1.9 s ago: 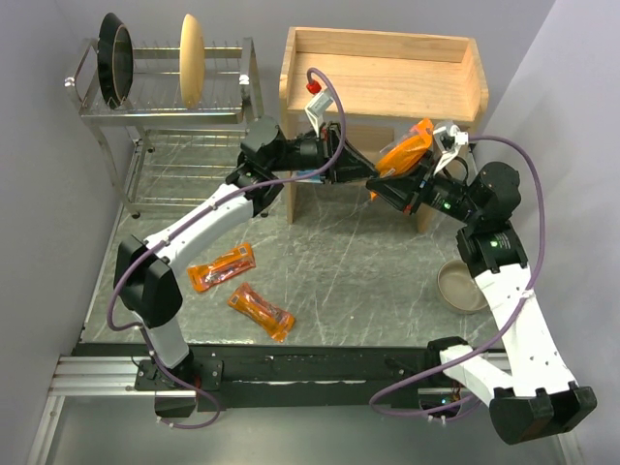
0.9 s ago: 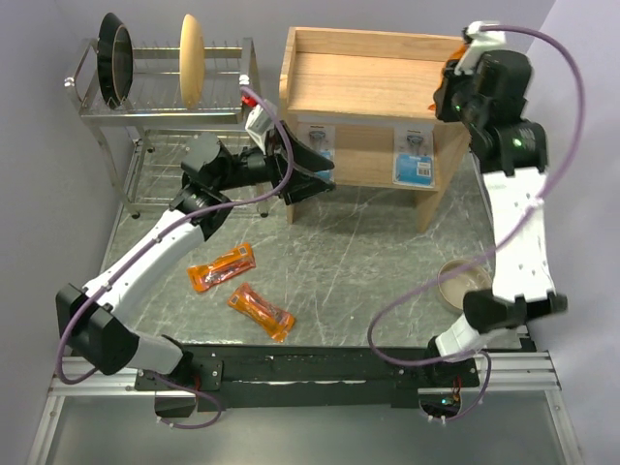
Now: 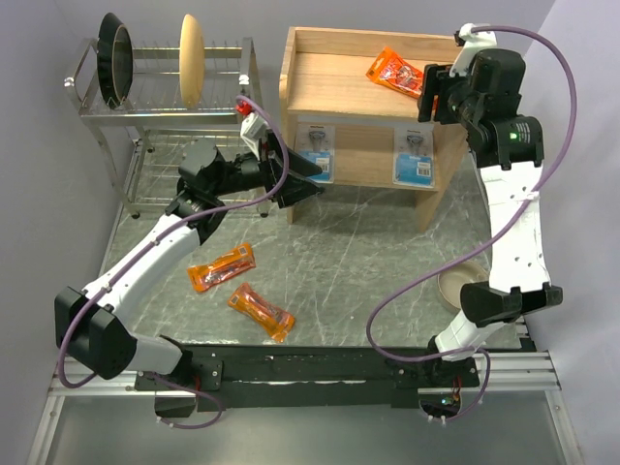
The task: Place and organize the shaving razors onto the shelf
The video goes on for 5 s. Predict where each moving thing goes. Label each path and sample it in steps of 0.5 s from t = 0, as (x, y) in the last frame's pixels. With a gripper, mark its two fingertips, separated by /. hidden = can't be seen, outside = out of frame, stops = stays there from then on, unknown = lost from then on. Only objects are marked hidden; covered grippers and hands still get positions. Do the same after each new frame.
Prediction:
orange razor pack: (407, 79) (407, 81) (407, 81) (409, 80) (433, 83) (452, 81) (436, 76) stops
orange razor pack: (261, 311) (261, 311) (261, 311) (261, 311) (261, 311) (261, 311) (261, 311) (261, 311) (261, 311) (263, 315) (271, 302)
robot's left gripper: (321, 170)/(325, 188) (320, 175)/(325, 192) (317, 177)/(324, 191) (315, 178)/(322, 192) (309, 179)/(316, 193) (309, 180)/(317, 194) (311, 178)/(319, 191) (307, 178)/(318, 194) (252, 219)/(266, 247) (253, 282)/(245, 312) (260, 303)/(255, 315)
robot's right gripper: (420, 101)/(452, 98) (417, 91)/(454, 83) (416, 77)/(447, 68) (415, 96)/(432, 93) (439, 108)/(444, 108) (453, 105)/(457, 107) (427, 83)/(449, 96) (442, 105)/(469, 118) (397, 228)/(428, 223) (372, 238)/(397, 222) (373, 234)/(399, 218)

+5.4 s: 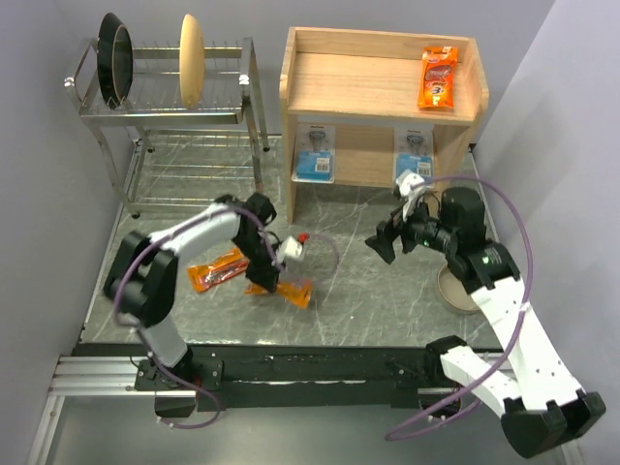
orange razor pack: (278, 290) (289, 282) (296, 278) (296, 277) (296, 276) (303, 262) (339, 161) (379, 66) (387, 65) (385, 76) (385, 77)
robot's left gripper: (275, 286)/(274, 292) (288, 282)/(286, 285) (292, 281)/(291, 283) (293, 281)/(292, 283) (295, 277)/(294, 279) (293, 251)/(291, 266) (271, 173)/(289, 209) (318, 163)/(334, 198) (328, 166)/(344, 202) stops
robot's right gripper: (367, 240)/(390, 215) (349, 272)/(350, 234) (330, 288)/(319, 255) (323, 288)/(312, 264) (312, 279)/(305, 262) (317, 262)/(316, 260) (363, 163)/(367, 161) (392, 76)/(393, 80) (390, 83)/(389, 95) (381, 81)/(380, 101) (385, 90)/(385, 109)

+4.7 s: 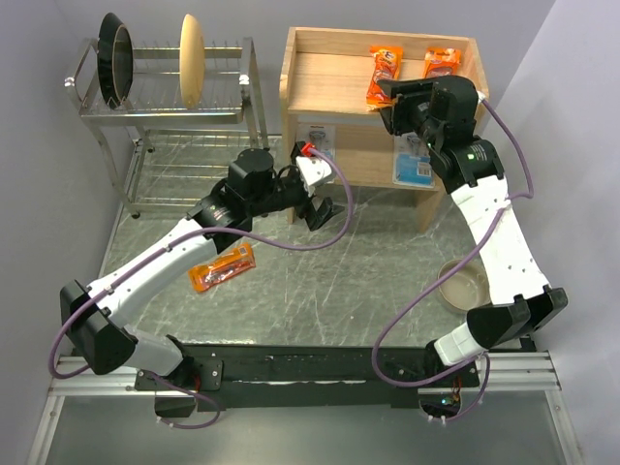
orange razor pack: (221, 267) (221, 267) (221, 267) (221, 267) (222, 269) (229, 270) (248, 260) (269, 258) (285, 265) (291, 265) (291, 260)
robot's left gripper: (327, 171)/(344, 207) (321, 170)/(339, 205) (248, 203)/(267, 232) (222, 235)/(238, 261) (217, 256)/(228, 279) (222, 266)/(225, 274) (252, 252)/(253, 257) (266, 259)/(266, 263) (282, 267)/(281, 271) (290, 265)/(288, 269) (292, 261)/(290, 265)
robot's right gripper: (381, 82)/(380, 102) (393, 99)/(395, 119) (391, 190)/(422, 190) (373, 209)/(403, 196) (371, 207)/(400, 193) (368, 203)/(397, 188) (367, 207)/(396, 192) (367, 204)/(391, 170) (332, 259)/(329, 217) (314, 275)/(300, 239) (301, 269)/(294, 252)

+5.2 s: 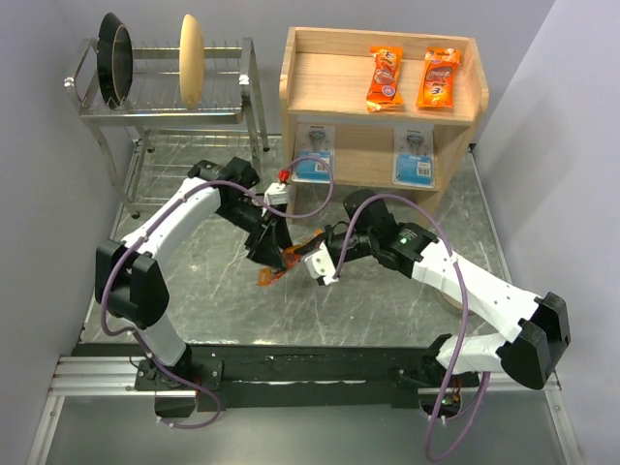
orange razor pack: (291, 258) (313, 233) (317, 239) (320, 238) (318, 235) (316, 230) (324, 216) (320, 133) (311, 70) (314, 81) (312, 89)
robot's left gripper: (294, 253)/(287, 269) (264, 224)/(274, 258) (282, 214)/(290, 236) (280, 223)/(286, 257) (296, 225)/(299, 247) (302, 234)/(303, 239) (299, 230)/(300, 232) (301, 150)/(302, 151) (315, 95)/(315, 93) (321, 99)/(320, 91) (320, 111)/(318, 83)
robot's right gripper: (295, 256)/(294, 255) (325, 227)/(325, 223) (332, 232)/(332, 229) (335, 230)/(336, 227) (332, 227)/(333, 224) (326, 224)/(327, 221) (337, 183)/(351, 163) (389, 127)/(420, 101) (383, 131)/(413, 110) (382, 137)/(412, 117) (377, 136)/(405, 117)

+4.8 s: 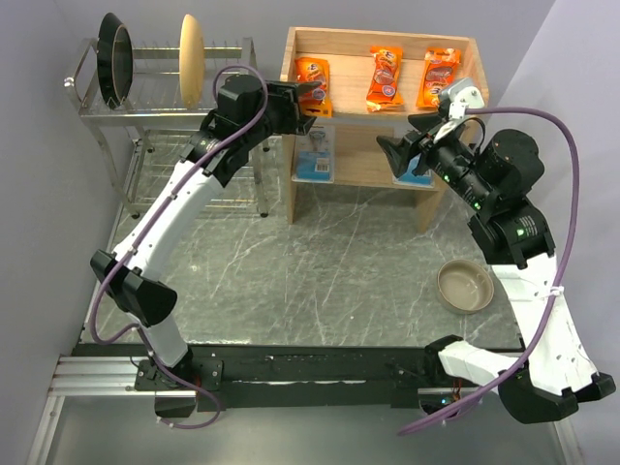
orange razor pack: (439, 78) (439, 78) (439, 78) (439, 78) (439, 78) (439, 78) (439, 78) (439, 78) (446, 82) (440, 92) (421, 123)
orange razor pack: (313, 87) (311, 91) (314, 91) (323, 86) (324, 78) (317, 81) stops
robot's left gripper: (321, 108)/(319, 85) (310, 140)/(314, 107) (302, 118)/(305, 113) (309, 98)/(309, 98) (319, 106)/(320, 105) (308, 100)/(309, 91) (297, 129)/(308, 96) (257, 159)/(275, 131) (245, 154)/(266, 132) (257, 150)/(281, 137) (296, 133)/(307, 147)
robot's right gripper: (379, 135)/(408, 116) (378, 134)/(408, 117) (413, 97)/(449, 91) (423, 111)/(458, 107) (432, 113)/(467, 112) (433, 112)/(468, 111) (432, 91)/(474, 91) (420, 72)/(462, 74) (427, 97)/(462, 99) (441, 112)/(454, 111) (431, 154)/(443, 147)

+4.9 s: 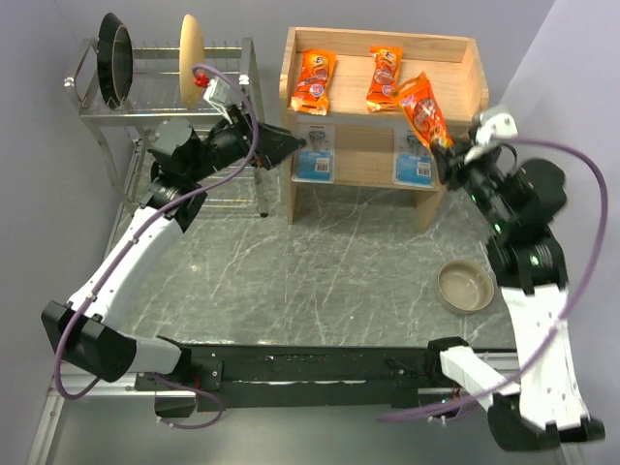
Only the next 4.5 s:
orange razor pack: (425, 114) (388, 189) (379, 209) (374, 217) (363, 168) (366, 118) (384, 94) (393, 96) (415, 91) (454, 58)
robot's left gripper: (290, 132)/(305, 140) (318, 133)/(318, 171) (346, 168)/(340, 205) (358, 206)/(357, 210) (348, 196)/(348, 197) (341, 126)/(341, 126) (353, 102)/(353, 102) (366, 111)/(366, 111) (359, 103)/(368, 113) (348, 105)/(358, 131)
robot's right gripper: (433, 143)/(445, 137) (412, 206)/(419, 191) (399, 222)/(400, 206) (392, 225)/(391, 210) (380, 186)/(405, 144) (374, 133)/(394, 108) (357, 136)/(369, 122) (365, 119)/(372, 112) (383, 113)/(385, 111) (432, 84)/(433, 84)

